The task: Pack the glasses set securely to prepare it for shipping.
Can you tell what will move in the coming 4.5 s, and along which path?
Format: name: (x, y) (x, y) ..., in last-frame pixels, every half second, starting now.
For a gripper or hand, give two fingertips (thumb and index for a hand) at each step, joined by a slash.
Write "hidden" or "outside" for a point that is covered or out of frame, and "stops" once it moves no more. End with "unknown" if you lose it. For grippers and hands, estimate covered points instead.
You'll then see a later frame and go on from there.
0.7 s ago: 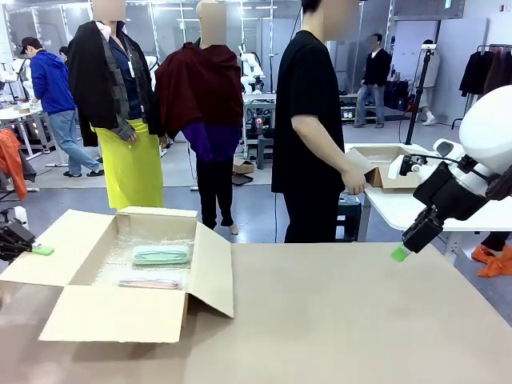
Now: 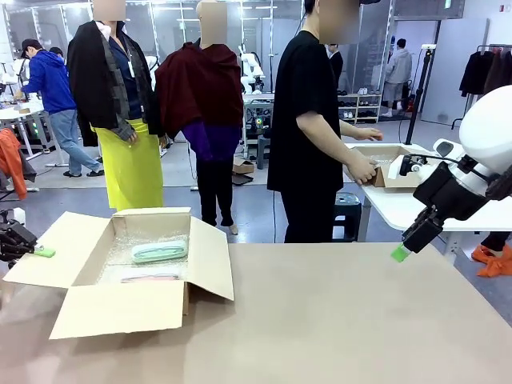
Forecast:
empty cardboard box lined with bubble wrap: (391, 166) (389, 168) (385, 167) (357, 160) (310, 188) (257, 240) (266, 255) (273, 263) (270, 268) (269, 271)
hand on the left: (376, 162)/(374, 174) (372, 163)/(369, 171) (364, 161)/(359, 168) (304, 162)/(303, 174) (249, 167)/(246, 176) (210, 170)/(202, 169) (217, 189)/(209, 188) (217, 191)/(210, 193) (214, 195)/(210, 201) (218, 208)/(214, 214)
hand on the right: (372, 140)/(382, 138) (382, 149)/(390, 147) (390, 154)/(395, 152) (373, 145)/(380, 148) (337, 167)/(345, 171) (295, 207)/(302, 207) (293, 218)/(301, 218) (299, 214)/(305, 218) (300, 215)/(307, 218) (316, 221)/(323, 225)
robot's left gripper: (53, 253)/(53, 260) (44, 239)/(43, 264) (21, 228)/(18, 251) (19, 219)/(15, 242) (20, 223)/(16, 245) (21, 206)/(17, 226) (44, 169)/(42, 169) (103, 205)/(102, 181) (114, 219)/(114, 192) (116, 219)/(117, 191)

